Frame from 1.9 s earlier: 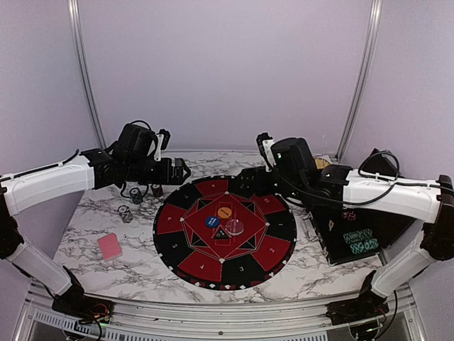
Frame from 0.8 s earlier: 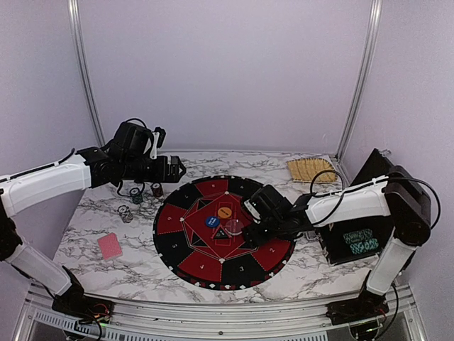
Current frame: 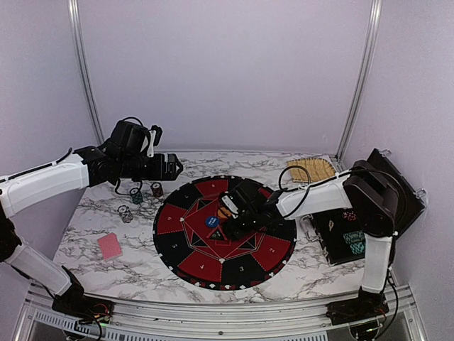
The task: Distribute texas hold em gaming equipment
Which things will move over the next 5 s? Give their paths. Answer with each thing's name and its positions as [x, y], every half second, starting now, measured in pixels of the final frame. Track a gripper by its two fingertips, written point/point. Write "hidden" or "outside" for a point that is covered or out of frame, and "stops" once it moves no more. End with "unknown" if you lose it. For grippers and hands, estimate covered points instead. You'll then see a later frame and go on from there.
black triangular all-in marker: [217, 234] [217, 234] hidden hidden hidden hidden hidden hidden [216, 220] stops
left gripper: [181, 171]/[183, 167] [182, 171]/[184, 167] [174, 170]/[176, 166] [165, 168]/[168, 164] [160, 168]/[162, 164] stops
right gripper: [231, 239]/[223, 227] [236, 241]/[228, 230] [226, 268]/[217, 259] [213, 254]/[205, 245] [202, 248]/[194, 239] [198, 253]/[189, 244] [198, 250]/[189, 241] [194, 240]/[185, 230] [201, 225]/[194, 217] [203, 221]/[196, 213] [204, 222]/[197, 214]

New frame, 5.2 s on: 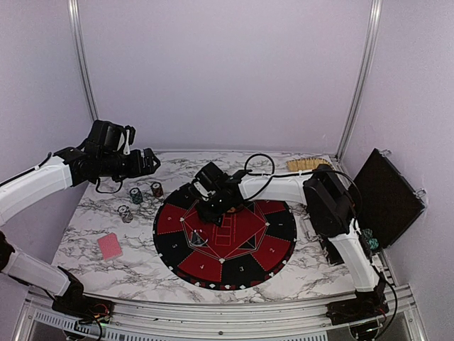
right gripper: [204, 222]/[198, 215] [206, 221]/[199, 214] [205, 220]/[199, 213] [205, 219]/[198, 212] [204, 217]/[197, 210] [203, 216]/[197, 209] [202, 215]/[195, 207] [205, 214]/[198, 206] [215, 216]/[209, 207] [224, 217]/[218, 209] [233, 220]/[227, 212]

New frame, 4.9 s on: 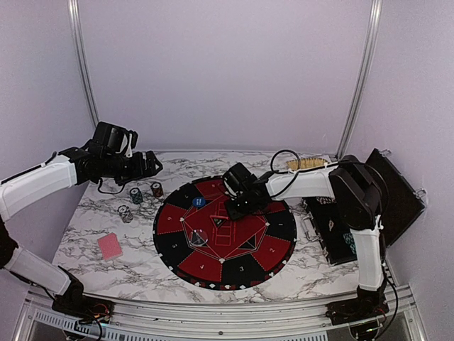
orange big blind button: hidden hidden [237, 215] [239, 220] [245, 233] [248, 242] stops
right gripper: [232, 220]/[226, 211] [237, 224]/[231, 216] [230, 218]/[225, 210] [233, 223]/[228, 215] [240, 237]/[235, 228] [243, 245]/[238, 236] [243, 246]/[238, 237] [243, 245]/[238, 235] [234, 234]/[229, 224] [219, 225]/[212, 213] [214, 227]/[205, 216]

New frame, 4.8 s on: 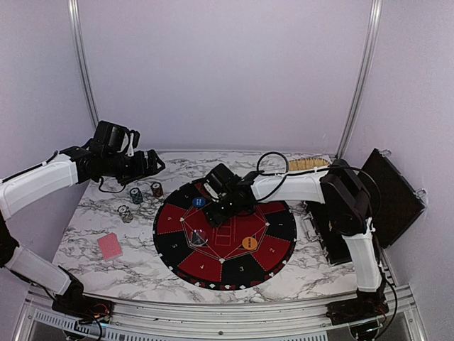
black triangular all-in marker: [217, 222] hidden hidden hidden hidden hidden [261, 226] stops
left gripper: [163, 168]/[165, 165] [163, 169]/[165, 165] [164, 170]/[166, 166] [166, 172]/[168, 168] [166, 172]/[168, 168] [167, 172]/[169, 168] [167, 172]/[169, 168] [168, 174]/[172, 170] [164, 176]/[171, 173] [159, 178]/[167, 176] [156, 183]/[166, 181]
right gripper: [214, 227]/[204, 214] [217, 228]/[210, 219] [235, 231]/[227, 222] [252, 231]/[245, 222] [251, 223]/[244, 214] [249, 216]/[243, 206] [247, 203]/[242, 192] [250, 177]/[245, 163] [250, 175]/[242, 160] stops

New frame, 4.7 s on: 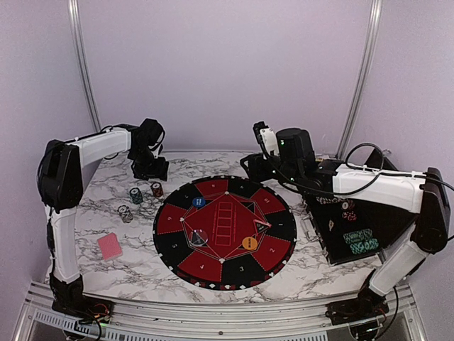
red and black poker chip stack: [157, 188] [157, 188] [157, 188] [157, 188] [157, 188] [157, 186] [156, 182] [169, 177] [187, 186] stops
left gripper: [157, 181]/[167, 179] [155, 184]/[165, 182] [154, 187]/[164, 185] [152, 189]/[162, 187] [152, 188]/[162, 186] [152, 186]/[162, 185] [152, 183]/[162, 182] [164, 179]/[174, 177] [182, 188]/[192, 185] [184, 187]/[196, 184] [178, 176]/[190, 175]
right gripper: [249, 175]/[240, 161] [249, 178]/[241, 163] [249, 181]/[241, 166] [250, 183]/[242, 169] [250, 183]/[243, 169] [250, 184]/[243, 170] [250, 184]/[243, 171] [250, 186]/[243, 172] [252, 193]/[246, 179] [256, 196]/[249, 182] [256, 196]/[250, 183]

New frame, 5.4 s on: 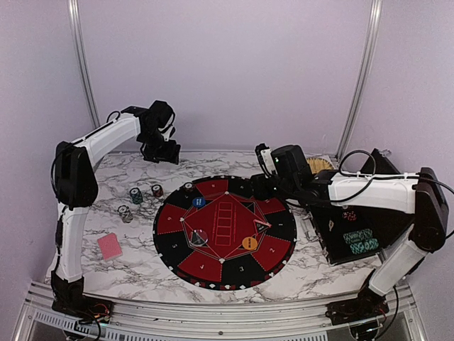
left gripper: [167, 163]/[177, 163] [153, 187]/[165, 186] [151, 190]/[165, 189] [152, 192]/[164, 190] [153, 193]/[164, 191] [153, 193]/[163, 190] [153, 192]/[163, 190] [153, 191]/[163, 189] [161, 195]/[170, 193] [170, 202]/[179, 199] [180, 208]/[188, 205]

